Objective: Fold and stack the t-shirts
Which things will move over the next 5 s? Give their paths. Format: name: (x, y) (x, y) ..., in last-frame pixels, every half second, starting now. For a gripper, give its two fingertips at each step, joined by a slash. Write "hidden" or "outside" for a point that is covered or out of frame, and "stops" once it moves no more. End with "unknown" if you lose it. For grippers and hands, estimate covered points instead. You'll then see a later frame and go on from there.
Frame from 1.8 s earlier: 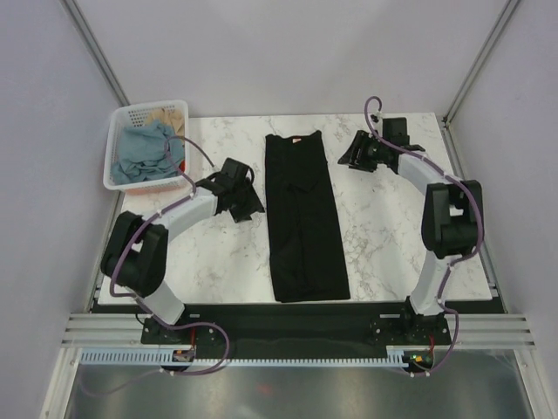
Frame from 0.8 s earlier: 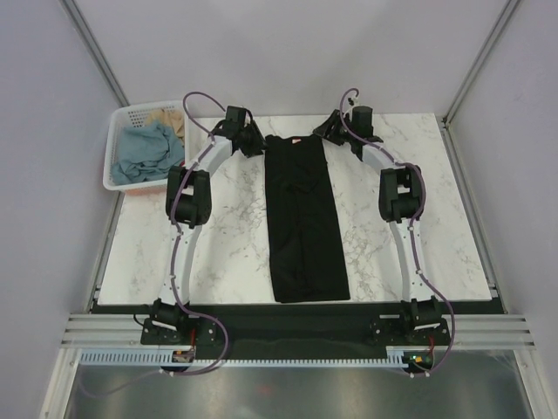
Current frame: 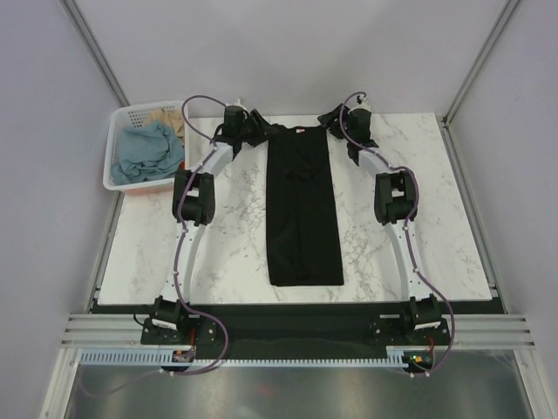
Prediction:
robot's left gripper: (270, 137)/(277, 131) (251, 151)/(259, 145) (268, 259)/(278, 256) (269, 277)/(280, 275) (268, 285)/(278, 284) (267, 276)/(271, 275) (267, 268)/(273, 266) (266, 272)/(274, 269) (272, 275)/(278, 274) stops
robot's right gripper: (320, 119)/(328, 125) (346, 130)/(359, 136) (304, 230)/(321, 228) (299, 259)/(314, 257) (288, 266)/(303, 264) (295, 266)/(298, 266) (296, 264)/(296, 264) (293, 264)/(298, 264) (294, 266)/(307, 266) (292, 268)/(300, 267) (299, 271)/(299, 271)

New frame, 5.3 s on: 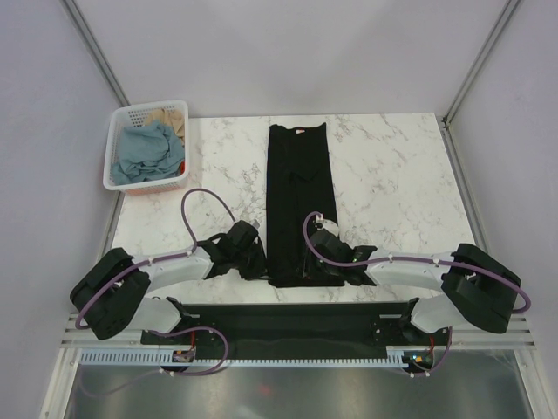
robot's left gripper: (270, 276)/(273, 276) (270, 277)/(270, 277) (266, 278)/(267, 277) (271, 266)/(276, 264) (268, 283)/(271, 282) (265, 281)/(272, 279) (261, 276)/(270, 274) (258, 279)/(269, 277) (259, 281)/(269, 279) (262, 283)/(272, 281) (264, 284)/(272, 282)
robot's right gripper: (297, 273)/(303, 273) (295, 275)/(300, 275) (296, 275)/(298, 275) (301, 272)/(304, 273) (298, 274)/(299, 274) (298, 272)/(302, 272) (329, 268)/(331, 269) (337, 279)/(339, 279) (335, 271)/(342, 272) (343, 274)/(350, 275) (338, 277)/(346, 279)

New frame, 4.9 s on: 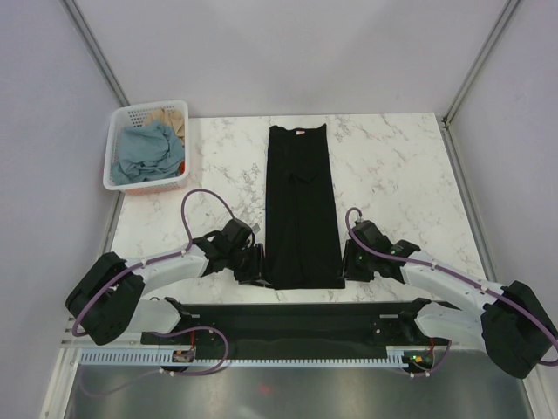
robot's left gripper: (264, 283)/(272, 282) (264, 285)/(269, 284) (264, 284)/(271, 283) (263, 284)/(273, 281) (266, 283)/(271, 282) (268, 286)/(268, 286) (270, 289)/(270, 289) (267, 289)/(275, 286) (261, 294)/(270, 290) (264, 288)/(273, 284) (273, 274)/(281, 270)
robot's right gripper: (338, 276)/(346, 278) (337, 280)/(343, 281) (338, 282)/(345, 284) (341, 285)/(345, 287) (342, 287)/(343, 287) (343, 287)/(343, 287) (345, 289)/(345, 289) (344, 287)/(344, 287) (343, 287)/(343, 287) (342, 287)/(342, 287) (349, 281)/(353, 283)

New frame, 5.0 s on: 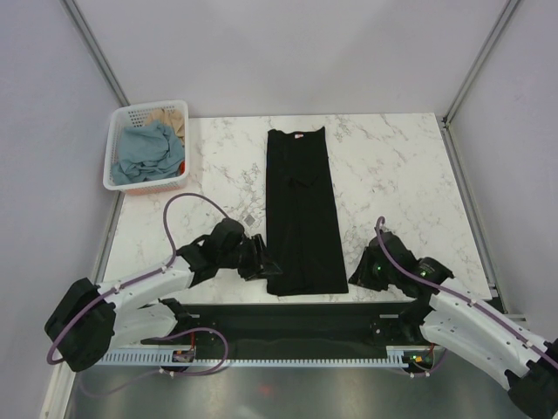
robot's left gripper: (273, 274)/(281, 270) (261, 264)/(269, 259) (263, 270)/(270, 265) (275, 278)/(282, 275) (272, 289)/(279, 287) (272, 286)/(281, 282) (266, 292)/(276, 288) (274, 290)/(279, 288) (275, 290)/(275, 290) (276, 290)/(276, 290) (281, 268)/(281, 268)
robot's right gripper: (349, 281)/(353, 283) (312, 269)/(324, 268) (292, 278)/(304, 276) (303, 286)/(303, 286) (303, 286)/(303, 286) (297, 280)/(308, 278) (329, 275)/(341, 276) (343, 283)/(353, 285) (343, 287)/(351, 290) (345, 290)/(345, 290) (336, 262)/(336, 262)

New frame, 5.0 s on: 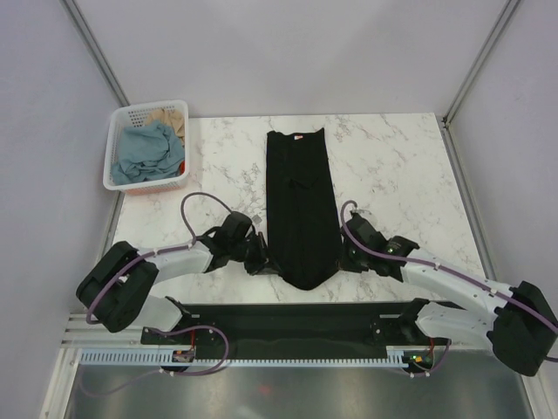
black t-shirt: (302, 209) (301, 193) (300, 183) (299, 179) (298, 176) (298, 175) (298, 175) (298, 175) (303, 192) (312, 215) (312, 215)
robot's left gripper: (282, 270)/(282, 270) (282, 219)/(282, 219) (276, 190)/(276, 190) (275, 180)/(275, 180) (273, 174)/(275, 173) (253, 166)/(262, 157) (263, 219)/(275, 212) (264, 221)/(272, 216) (267, 237)/(267, 237) (268, 255)/(274, 252) (291, 223)/(292, 222)
robot's right gripper: (337, 264)/(337, 264) (328, 212)/(328, 212) (325, 182)/(325, 182) (327, 172)/(327, 172) (328, 170)/(328, 170) (335, 172)/(345, 175) (333, 214)/(344, 215) (332, 216)/(337, 216) (345, 234)/(345, 234) (351, 259)/(358, 262) (353, 248)/(361, 251)

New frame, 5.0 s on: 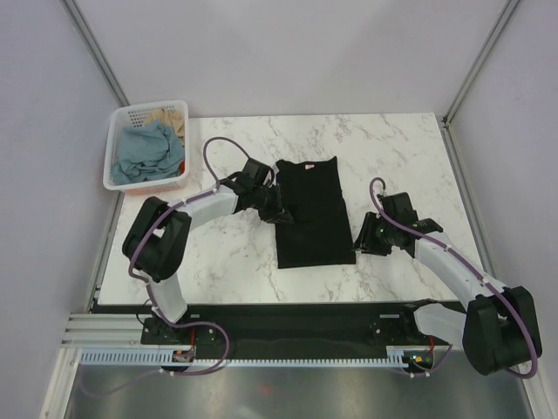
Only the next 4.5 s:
robot's left gripper: (291, 222)/(293, 221) (289, 210)/(290, 209) (284, 195)/(289, 194) (270, 233)/(280, 231) (272, 268)/(283, 264) (279, 271)/(285, 268) (281, 269)/(281, 269) (272, 268)/(280, 264) (266, 271)/(276, 267) (272, 266)/(275, 265)
robot's right gripper: (352, 248)/(361, 250) (351, 241)/(357, 243) (350, 240)/(360, 244) (354, 253)/(366, 259) (354, 260)/(364, 268) (352, 259)/(359, 265) (354, 261)/(354, 261) (348, 271)/(348, 271) stops

